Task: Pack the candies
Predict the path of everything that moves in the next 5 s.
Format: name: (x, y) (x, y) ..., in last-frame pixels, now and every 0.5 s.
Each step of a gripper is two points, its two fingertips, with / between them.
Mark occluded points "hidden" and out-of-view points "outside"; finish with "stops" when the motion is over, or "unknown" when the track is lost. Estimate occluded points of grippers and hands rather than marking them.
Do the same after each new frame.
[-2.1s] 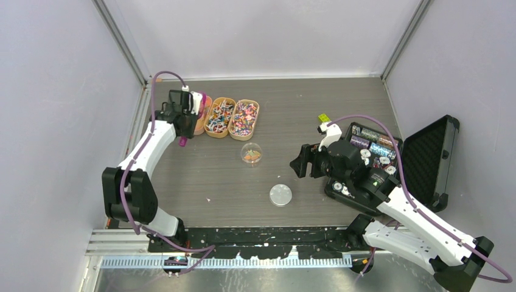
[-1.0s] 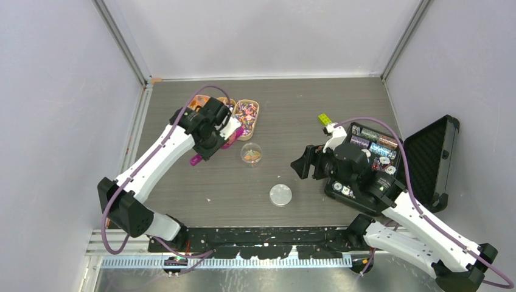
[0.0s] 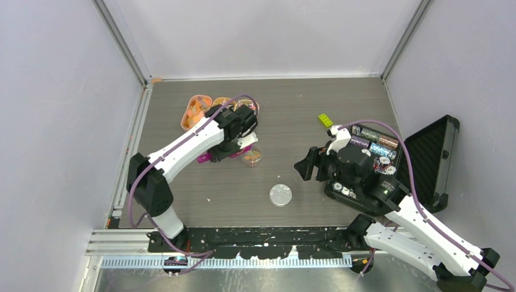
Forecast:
magenta plastic scoop: (230, 152) hidden hidden hidden hidden hidden (240, 149) (240, 156) (237, 156) (231, 151) (207, 133)
robot's left gripper: (210, 154)/(213, 160) (212, 151)/(214, 157) (213, 150)/(214, 156) (214, 147)/(215, 153) (213, 144)/(214, 150) (208, 152)/(210, 158) (219, 164)/(222, 169) (219, 169)/(223, 173) (220, 162)/(224, 166) (219, 155)/(223, 159) (194, 139)/(200, 142)
robot's right gripper: (296, 165)/(313, 162) (296, 165)/(313, 161) (295, 165)/(312, 162) (295, 165)/(312, 162) (295, 165)/(312, 162) (292, 164)/(308, 162) (272, 143)/(284, 147) (258, 135)/(263, 139) (259, 144)/(263, 147) (258, 145)/(262, 149) (267, 140)/(278, 146)

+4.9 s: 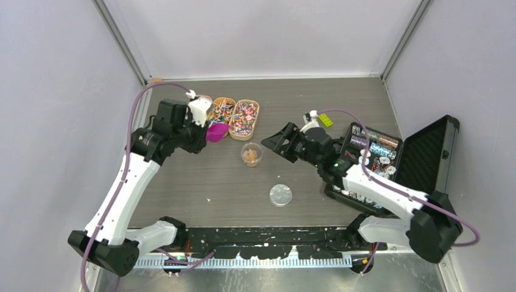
magenta plastic scoop: (210, 133) (182, 129) (182, 123) (185, 123) (189, 122) (191, 121) stops
robot's left gripper: (199, 140)/(205, 143) (174, 131)/(180, 133) (175, 122)/(180, 124) (179, 123)/(184, 125) (182, 121)/(187, 123) (185, 124)/(189, 126) (184, 128)/(189, 131) (185, 129)/(190, 131) stops
robot's right gripper: (263, 141)/(274, 148) (285, 146)/(299, 149) (286, 147)/(302, 151) (286, 145)/(301, 149) (285, 146)/(301, 149) (288, 144)/(303, 147) (289, 143)/(304, 147) stops

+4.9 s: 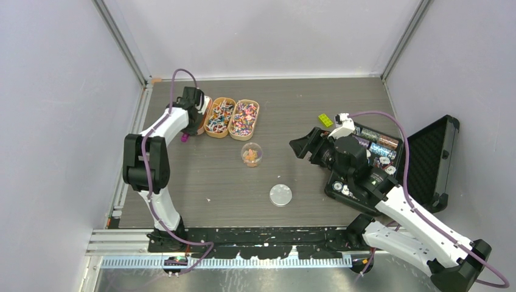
magenta plastic scoop: (193, 122) (193, 123) (194, 124) hidden (197, 114) (210, 121) (222, 138) (232, 155) (234, 158) (236, 155) (229, 142)
robot's left gripper: (186, 132)/(191, 134) (186, 135)/(191, 137) (186, 137)/(191, 139) (184, 131)/(189, 132) (185, 129)/(190, 131) (195, 135)/(200, 138) (209, 152)/(213, 156) (216, 159)/(220, 164) (220, 160)/(223, 165) (222, 156)/(225, 161) (213, 148)/(217, 152)
robot's right gripper: (292, 142)/(307, 145) (294, 143)/(309, 146) (295, 145)/(310, 148) (297, 146)/(312, 149) (298, 146)/(313, 149) (300, 148)/(316, 151) (306, 148)/(321, 152) (309, 148)/(325, 151) (309, 148)/(325, 151) (309, 149)/(325, 152) (301, 152)/(316, 152)

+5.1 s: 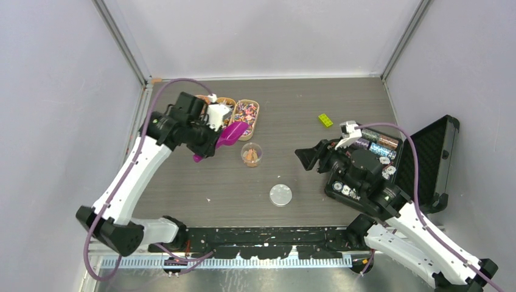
magenta plastic scoop: (227, 138) (237, 148) (240, 151) (238, 152) (232, 151) (231, 153) (231, 152) (212, 138) (202, 128) (205, 127) (210, 127)
robot's left gripper: (209, 149)/(214, 153) (222, 162)/(226, 165) (225, 164)/(228, 167) (221, 163)/(225, 166) (211, 154)/(221, 162) (213, 154)/(222, 159) (217, 154)/(222, 157) (201, 142)/(207, 144) (194, 124)/(200, 126) (200, 124)/(206, 126) (203, 124)/(208, 126)
robot's right gripper: (296, 151)/(310, 148) (253, 171)/(261, 151) (237, 166)/(238, 146) (228, 156)/(228, 148) (224, 155)/(226, 146) (223, 156)/(226, 147) (224, 155)/(227, 147) (250, 169)/(259, 148) (266, 173)/(277, 151) (266, 177)/(276, 155) (264, 180)/(273, 157)

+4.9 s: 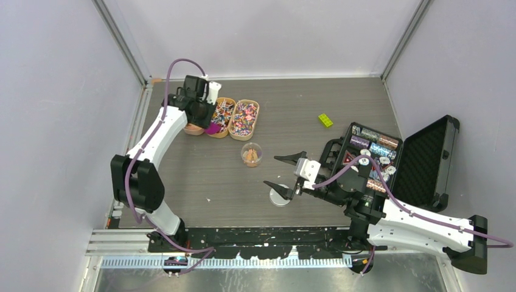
magenta plastic scoop: (210, 127) (214, 127) (214, 127) (214, 127) (215, 127) (215, 127) (214, 118) (213, 111) (216, 114) (229, 137) (236, 152)
robot's left gripper: (203, 124)/(208, 126) (203, 132)/(208, 134) (203, 135)/(208, 137) (205, 134)/(210, 136) (205, 136)/(210, 137) (205, 140)/(210, 141) (202, 133)/(207, 134) (200, 124)/(205, 126) (199, 128)/(205, 130) (209, 146)/(214, 150) (215, 159)/(219, 163)
robot's right gripper: (264, 180)/(274, 157) (265, 180)/(274, 157) (266, 180)/(275, 157) (266, 180)/(275, 157) (265, 181)/(274, 158) (265, 181)/(274, 158) (265, 181)/(274, 158) (266, 182)/(275, 158) (270, 180)/(280, 157) (279, 178)/(290, 156) (282, 178)/(293, 156)

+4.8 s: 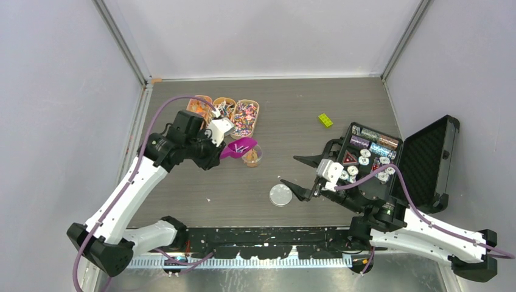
magenta plastic scoop: (235, 149) (237, 156) (236, 158) (236, 155) (240, 149) (249, 146) (257, 156) (264, 164) (269, 165) (272, 166) (273, 167)
small dark lollipop: (242, 148) (260, 150) (278, 154) (289, 156) (293, 160) (295, 165) (293, 167) stops
robot's left gripper: (215, 158)/(219, 162) (218, 161)/(222, 166) (222, 159)/(225, 163) (222, 155)/(225, 160) (224, 150)/(227, 155) (238, 140)/(241, 145) (247, 151)/(249, 156) (247, 161)/(248, 167) (253, 163)/(254, 168) stops
robot's right gripper: (281, 178)/(293, 156) (282, 178)/(294, 156) (282, 178)/(294, 156) (278, 171)/(292, 153) (288, 155)/(307, 148) (317, 142)/(326, 143) (313, 151)/(313, 151) (303, 160)/(303, 160) (303, 163)/(304, 163) (300, 167)/(300, 168) (294, 167)/(295, 167)

